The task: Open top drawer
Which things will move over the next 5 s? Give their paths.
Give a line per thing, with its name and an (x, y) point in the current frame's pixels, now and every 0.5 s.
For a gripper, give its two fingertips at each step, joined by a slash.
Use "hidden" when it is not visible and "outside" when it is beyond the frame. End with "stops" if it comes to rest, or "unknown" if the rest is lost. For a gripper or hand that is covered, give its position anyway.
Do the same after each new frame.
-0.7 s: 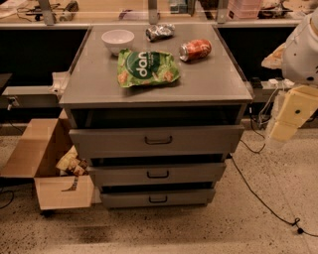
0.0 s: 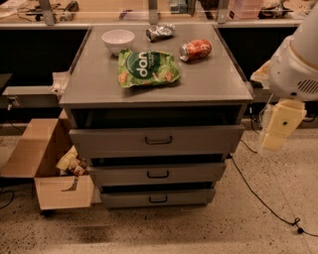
grey top drawer: (157, 133) (157, 133) (157, 133) (157, 133) (157, 133) (157, 133) (157, 133) (157, 136) (157, 138) stops
robot gripper with yellow fingers: (251, 77)/(263, 154) (233, 114)/(254, 182) (221, 131)/(244, 192) (214, 134)/(235, 189) (208, 125)/(226, 177) (201, 119)/(216, 166) (195, 123)/(204, 157) (195, 128)/(199, 150) (195, 131)/(198, 150) (194, 131)/(199, 153) (192, 126)/(203, 158)

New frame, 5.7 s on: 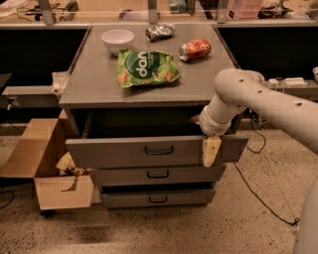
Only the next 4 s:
grey top drawer: (157, 139) (157, 139) (157, 139) (157, 143) (158, 150) (158, 155) (158, 154) (158, 154) (158, 157)
robot gripper with yellow fingers: (190, 120)/(207, 166) (189, 123)/(209, 170) (190, 129)/(213, 177) (189, 140)/(207, 176) (192, 153)/(203, 178) (194, 162)/(202, 180) (193, 160)/(201, 178) (193, 161)/(203, 182) (193, 157)/(216, 195)

